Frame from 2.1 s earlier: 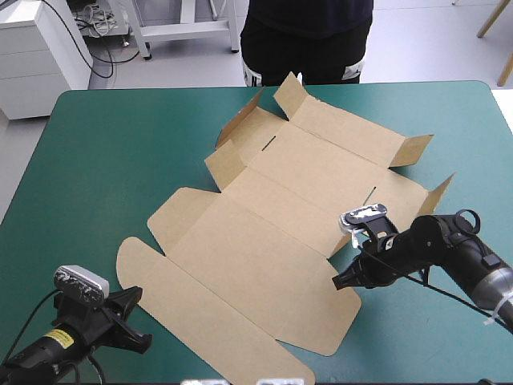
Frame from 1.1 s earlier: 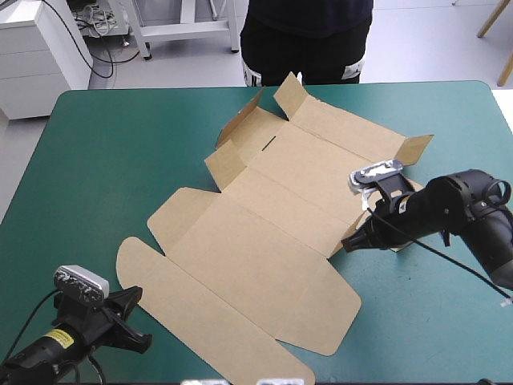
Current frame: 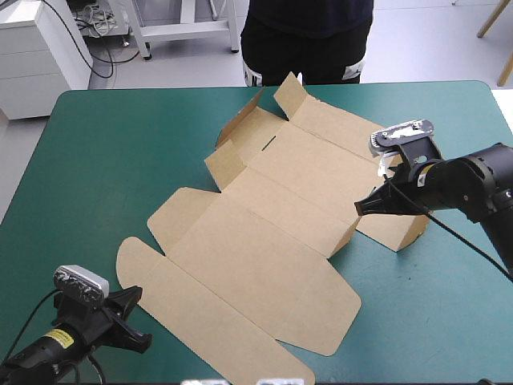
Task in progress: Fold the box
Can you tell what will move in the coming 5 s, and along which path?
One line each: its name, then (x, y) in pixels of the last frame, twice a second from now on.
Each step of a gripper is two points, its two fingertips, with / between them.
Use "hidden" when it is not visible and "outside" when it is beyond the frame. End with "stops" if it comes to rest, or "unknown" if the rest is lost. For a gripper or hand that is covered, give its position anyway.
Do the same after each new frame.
brown cardboard box: (277, 229) (277, 229) (277, 229) (277, 229) (277, 229) (277, 229) (278, 230) (285, 235) (298, 237) (289, 240) (266, 242)
right gripper: (374, 191)/(379, 188) (379, 213)/(372, 185) (363, 213)/(372, 197) (346, 212)/(372, 211) (333, 215)/(370, 223) (329, 225)/(363, 236) (328, 235)/(358, 246) (349, 241)/(358, 243) (351, 202)/(356, 203) (324, 184)/(328, 183) (288, 178)/(290, 175)

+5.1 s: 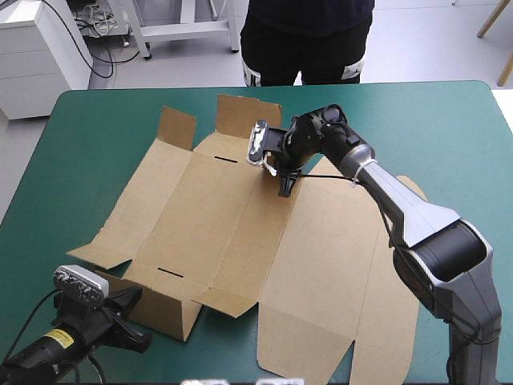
brown cardboard box: (261, 243) (235, 263) stops
left gripper: (137, 287)/(142, 290) (137, 287)/(142, 290) (137, 287)/(142, 290) (137, 287)/(142, 290) (137, 287)/(142, 290) (137, 287)/(142, 290) (137, 287)/(142, 290) (137, 286)/(142, 288) (141, 267)/(144, 270) (111, 217)/(114, 221) (57, 202)/(59, 208)
right gripper: (279, 176)/(281, 172) (247, 197)/(248, 193) (241, 200)/(242, 196) (246, 193)/(248, 181) (256, 180)/(261, 162) (358, 134)/(368, 120) (408, 200)/(416, 187) (449, 271)/(454, 257) (449, 269)/(454, 256) (448, 267)/(453, 254) (447, 266)/(451, 252)

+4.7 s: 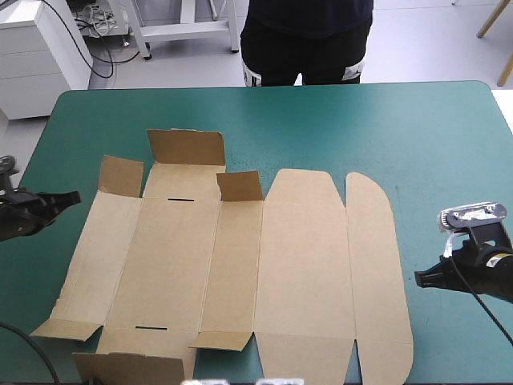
brown cardboard box: (232, 265) (232, 265) (232, 265) (232, 265) (232, 265) (232, 265) (232, 265) (232, 265) (235, 265) (240, 265) (245, 265)
left gripper: (77, 194)/(79, 200) (39, 209)/(42, 215) (30, 214)/(34, 219) (30, 211)/(38, 222) (36, 226)/(50, 226) (50, 247)/(66, 242) (67, 270)/(85, 263) (85, 276)/(105, 269) (97, 276)/(117, 268) (109, 275)/(126, 269) (117, 274)/(128, 271)

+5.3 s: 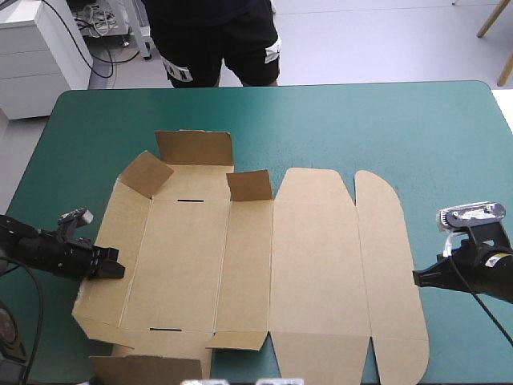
brown cardboard box: (248, 265) (243, 262) (245, 255) (263, 248) (281, 250) (290, 256) (298, 262) stops
left gripper: (120, 273)/(124, 272) (117, 260)/(121, 259) (123, 229)/(127, 229) (155, 182)/(159, 184) (196, 159)/(199, 160) (231, 151)/(233, 146) (265, 143)/(265, 133) (265, 150)/(266, 140) (265, 156)/(266, 147) (265, 161)/(266, 152) (265, 161)/(266, 152)
right gripper: (446, 265)/(450, 252) (446, 265)/(450, 252) (446, 265)/(450, 252) (446, 265)/(450, 252) (446, 266)/(450, 252) (446, 266)/(450, 253) (445, 267)/(450, 253) (439, 273)/(441, 254) (433, 279)/(432, 255) (429, 271)/(425, 243) (429, 223)/(426, 194)

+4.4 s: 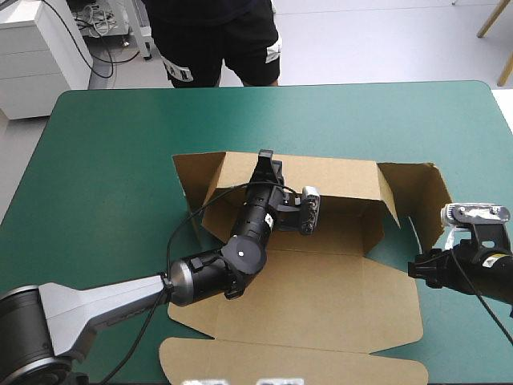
brown cardboard box: (298, 265) (298, 265) (298, 265) (298, 265) (298, 265) (297, 266) (293, 267) (291, 267) stops
right gripper: (429, 284)/(425, 256) (429, 236)/(426, 207) (429, 188)/(427, 159) (421, 152)/(420, 124) (402, 149)/(404, 124) (392, 165)/(398, 141) (399, 193)/(399, 168) (400, 220)/(394, 195) (394, 244)/(385, 218) (368, 236)/(371, 226) (363, 223)/(373, 218)

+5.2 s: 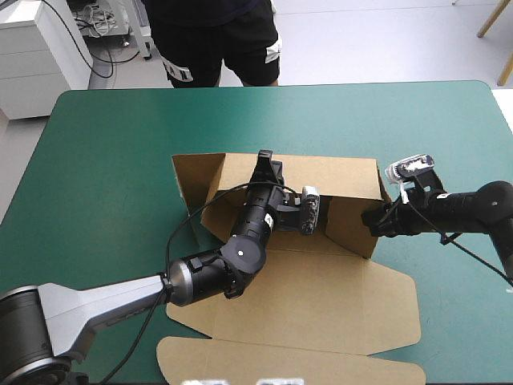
brown cardboard box: (288, 267) (284, 266) (281, 266) (292, 265) (299, 260) (301, 256) (303, 253) (300, 251) (304, 257) stops
left gripper: (265, 161)/(266, 152) (261, 160)/(262, 150) (257, 159)/(257, 149) (271, 181)/(271, 157) (283, 204)/(284, 170) (221, 177)/(245, 165) (119, 124)/(178, 149) (64, 137)/(119, 154) (46, 151)/(96, 162) (40, 154)/(87, 164) (34, 156)/(81, 164)
right gripper: (363, 219)/(375, 213) (354, 217)/(369, 207) (345, 215)/(363, 200) (350, 210)/(364, 201) (354, 188)/(363, 185) (353, 172)/(361, 171) (353, 164)/(359, 163) (347, 159)/(354, 158) (348, 177)/(354, 176) (355, 175)/(366, 172) (362, 169)/(380, 164)

